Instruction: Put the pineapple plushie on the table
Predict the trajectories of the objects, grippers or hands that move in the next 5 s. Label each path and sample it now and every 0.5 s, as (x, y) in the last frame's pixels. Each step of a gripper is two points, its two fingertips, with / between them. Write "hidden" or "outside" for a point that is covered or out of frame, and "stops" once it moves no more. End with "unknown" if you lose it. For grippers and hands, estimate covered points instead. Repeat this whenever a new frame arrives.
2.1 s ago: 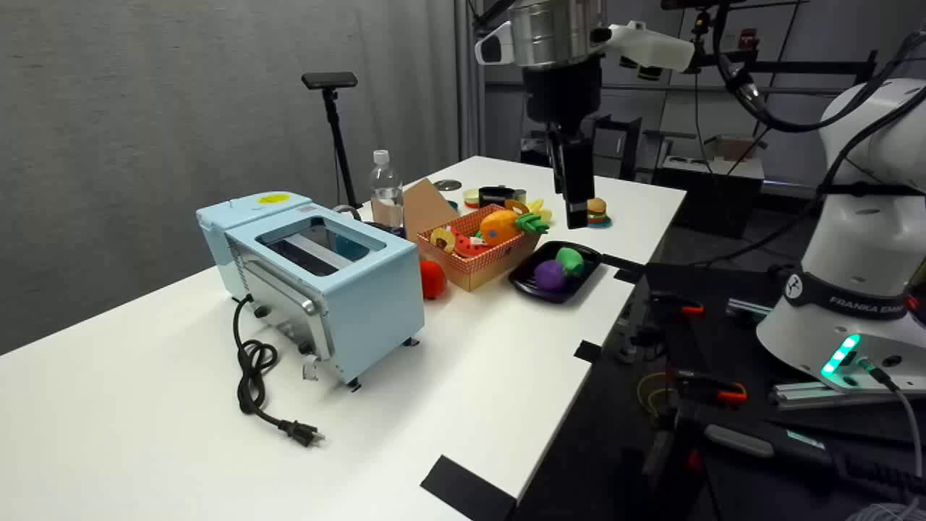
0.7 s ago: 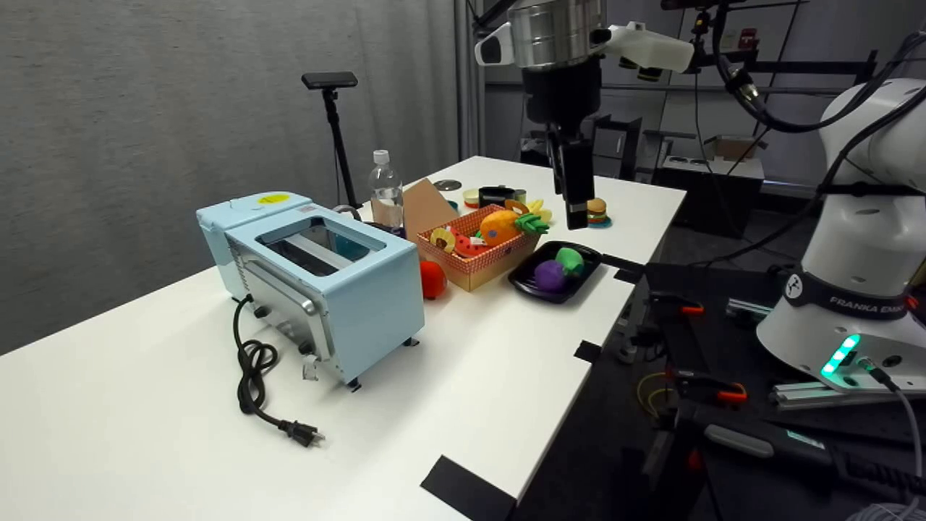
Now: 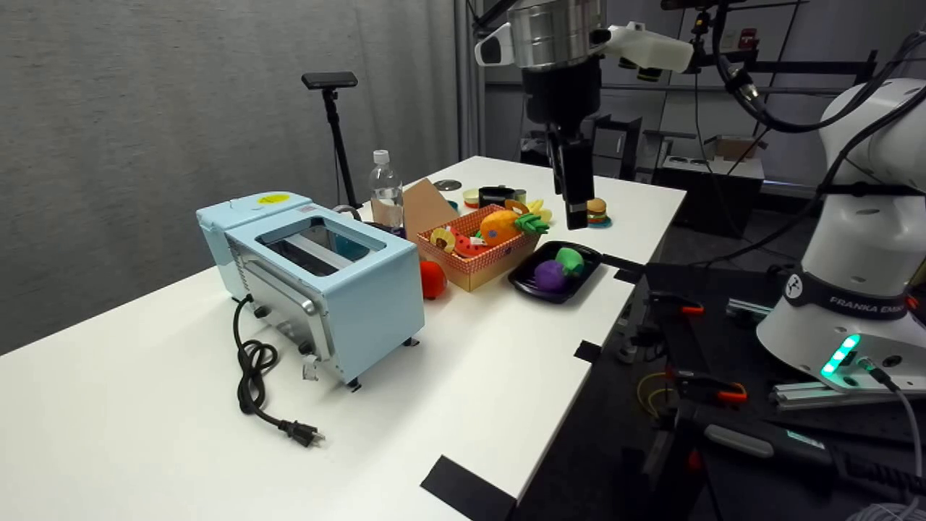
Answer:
gripper: (564, 191)/(576, 224) (564, 191)/(576, 224) (567, 190)/(572, 224) (577, 192)/(563, 227) (583, 200)/(563, 233) (563, 212)/(538, 243) (537, 196)/(500, 212) (534, 201)/(494, 212) (530, 200)/(491, 207) (522, 201)/(481, 205) (522, 202)/(482, 206)

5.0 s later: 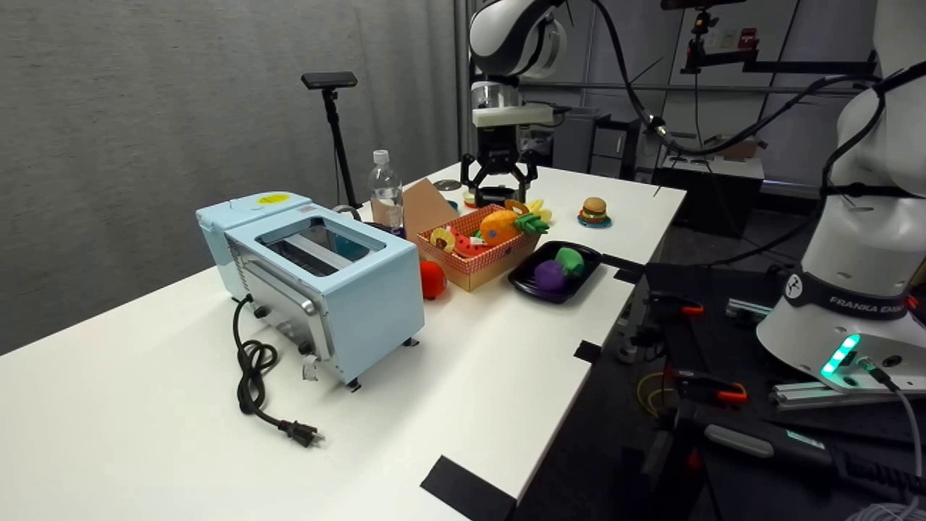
pineapple plushie: (509, 226) (509, 226) (509, 226) (509, 226) (509, 226) (512, 228) (516, 228) (517, 223) (526, 218) (544, 218) (578, 250)
gripper: (522, 202)/(482, 206) (526, 200)/(490, 201) (542, 203)/(512, 202) (520, 200)/(489, 198) (508, 194)/(474, 193) (530, 219)/(497, 221) (531, 226)/(506, 227) (524, 225)/(515, 225) (521, 206)/(514, 205) (544, 214)/(536, 214) (578, 240)/(563, 242)

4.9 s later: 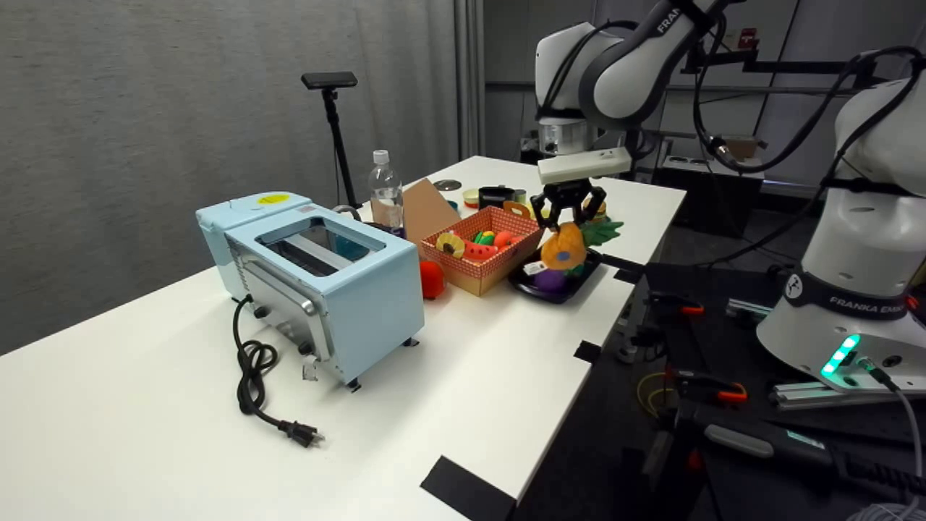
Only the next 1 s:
pineapple plushie: (574, 245) (599, 285) hidden
gripper: (574, 238)/(562, 240) (601, 242)/(564, 249) (623, 239)/(577, 252)

